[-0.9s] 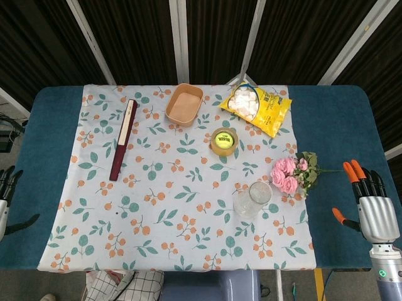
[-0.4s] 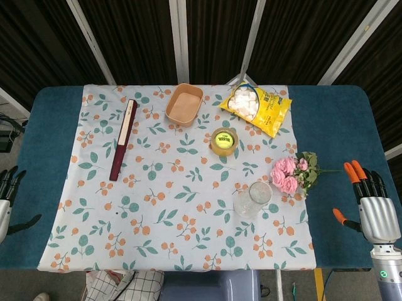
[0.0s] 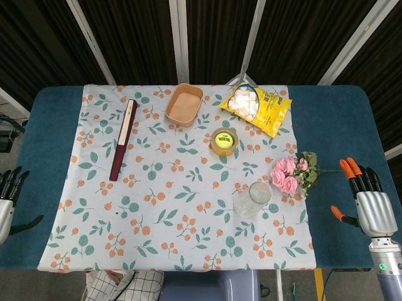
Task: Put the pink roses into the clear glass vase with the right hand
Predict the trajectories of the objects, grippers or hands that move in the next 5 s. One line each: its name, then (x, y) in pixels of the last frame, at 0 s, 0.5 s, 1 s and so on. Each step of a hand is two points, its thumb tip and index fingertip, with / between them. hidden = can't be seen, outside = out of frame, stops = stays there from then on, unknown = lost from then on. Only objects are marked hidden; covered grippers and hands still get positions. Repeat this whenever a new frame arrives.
pink rose bouquet: (296, 174) (296, 174) (296, 174) (293, 172) (295, 171) (308, 152) (335, 131) (326, 143) (294, 158) (276, 162) (265, 171)
right robot hand: (332, 206)/(341, 161) (326, 189)/(327, 145) (311, 185)/(304, 145) (295, 178)/(286, 151) (297, 173)/(290, 153) (312, 159)/(306, 146) (332, 147)/(321, 144) (322, 161)/(310, 160) (291, 175)/(280, 170) (274, 178)/(264, 171) (263, 185)/(255, 176)

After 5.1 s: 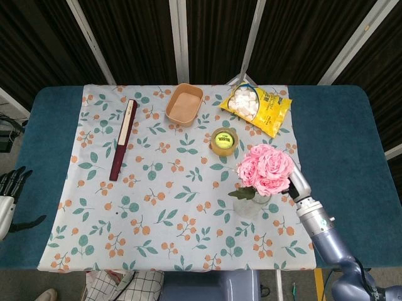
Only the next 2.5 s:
pink rose bouquet: (263, 172) (254, 178) (251, 177) stops
right robot hand: (261, 187)/(253, 177) (254, 194)/(246, 178) (249, 197)/(248, 142) (251, 202)/(255, 144) (280, 202)/(291, 148) (312, 204)/(327, 152)

